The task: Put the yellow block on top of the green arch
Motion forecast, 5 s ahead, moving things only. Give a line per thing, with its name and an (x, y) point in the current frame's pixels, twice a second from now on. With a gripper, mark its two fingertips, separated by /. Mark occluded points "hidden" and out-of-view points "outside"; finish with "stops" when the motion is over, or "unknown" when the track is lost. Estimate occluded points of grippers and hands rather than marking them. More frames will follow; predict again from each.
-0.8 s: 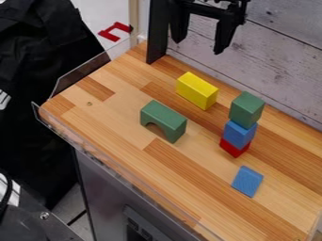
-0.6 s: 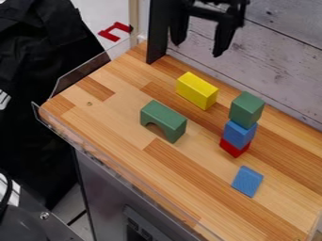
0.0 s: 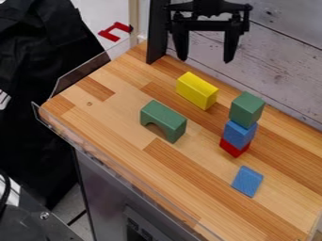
yellow rectangular block: (197, 91) (197, 91) (197, 91) (197, 91) (197, 91) (196, 89) (195, 76) (195, 63) (173, 72) (150, 86) (159, 88)
black robot gripper: (183, 60)/(227, 62) (176, 62)/(216, 64) (184, 72)/(217, 68) (188, 80)/(215, 72) (188, 90)/(213, 80) (188, 96)/(212, 86) (185, 83)/(208, 72) (182, 71)/(203, 59) (158, 80)/(181, 67) (133, 95)/(158, 79) (144, 98)/(166, 82)

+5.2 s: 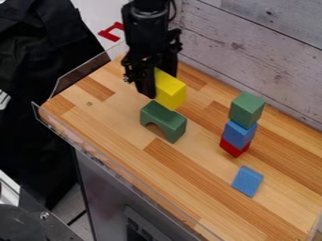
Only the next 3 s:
yellow rectangular block: (165, 88) (167, 91) (170, 97) (172, 102) (172, 105) stops
black robot gripper: (151, 98)/(171, 82) (153, 101)/(173, 85) (155, 106)/(176, 90) (158, 111)/(178, 96) (158, 114)/(178, 99) (157, 115)/(179, 99) (152, 117)/(180, 99)

